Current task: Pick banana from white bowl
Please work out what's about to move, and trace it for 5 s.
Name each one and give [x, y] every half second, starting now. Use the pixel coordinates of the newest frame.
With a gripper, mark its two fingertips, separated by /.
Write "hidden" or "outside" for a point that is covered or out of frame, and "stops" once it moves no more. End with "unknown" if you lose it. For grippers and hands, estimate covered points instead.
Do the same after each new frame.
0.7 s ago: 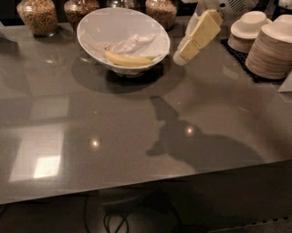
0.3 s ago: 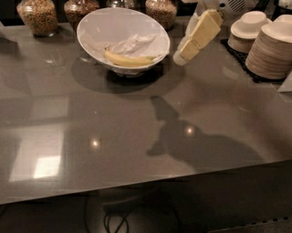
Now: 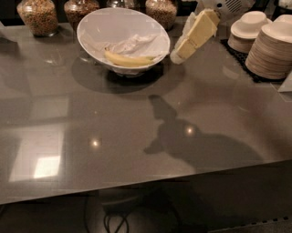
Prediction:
robot gripper: [176, 60]/[182, 0] [165, 56]/[171, 0] [153, 46]/[158, 4] [143, 39]/[147, 10] [139, 40]/[143, 16] [130, 47]/[134, 25] [123, 53]/[126, 35] [118, 59]/[122, 43] [117, 64]/[122, 48] [117, 67]/[123, 52] [123, 67]/[128, 55]

